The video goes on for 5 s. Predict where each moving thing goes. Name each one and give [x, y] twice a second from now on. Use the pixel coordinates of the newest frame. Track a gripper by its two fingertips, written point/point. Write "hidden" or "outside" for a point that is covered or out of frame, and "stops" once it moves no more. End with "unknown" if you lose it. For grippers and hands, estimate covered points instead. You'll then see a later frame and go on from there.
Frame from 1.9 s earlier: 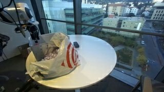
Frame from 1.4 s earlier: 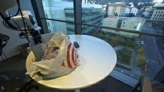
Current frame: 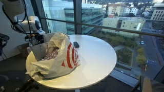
red and green plush vegetable: hidden hidden hidden [41, 30] [44, 34] [50, 46] [54, 51] [56, 54] [55, 53] stops
gripper: [43, 50]/[44, 49] [44, 49]/[44, 48] [44, 38]/[45, 38] [43, 31]/[43, 30] [45, 35]/[45, 34] [52, 46]/[52, 46] [57, 57]/[57, 56] [59, 56]/[64, 53] [48, 48]/[57, 43] [39, 34]/[48, 30] [46, 29]/[51, 25]

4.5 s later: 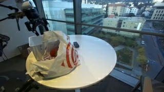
gripper: [39, 35]/[48, 31] [45, 29]/[51, 25] [51, 34]/[54, 30] [55, 38]/[55, 36] [58, 41]/[57, 39] [62, 44]/[61, 42] [62, 44]/[62, 44] [60, 44]/[60, 43] [54, 38]/[54, 38] [47, 35]/[48, 34] [37, 39]/[38, 38]

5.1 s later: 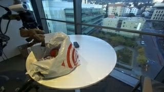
brown plush animal: [33, 36] [42, 46] [48, 50] [51, 48] [53, 50] [56, 52] [57, 53] [57, 53] [57, 53] [56, 53] [55, 54]
gripper: [36, 40]/[38, 40] [44, 56]/[46, 55] [48, 51]/[50, 50] [53, 50]/[54, 50] [61, 54]/[62, 53] [56, 52]/[60, 50] [46, 48]/[55, 46] [31, 55]/[43, 54] [29, 63]/[42, 62] [31, 70]/[40, 70] [34, 69]/[36, 70]

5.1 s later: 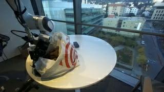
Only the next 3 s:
white plastic bag with red target logo: [57, 57] [57, 53] [57, 50] [57, 47] [58, 51] [49, 57] [48, 60]
gripper: [35, 68]/[35, 68] [36, 54]/[36, 54] [36, 39]/[36, 39] [36, 28]/[36, 28] [44, 31]/[45, 31] [37, 25]/[48, 23] [35, 22]/[50, 18]

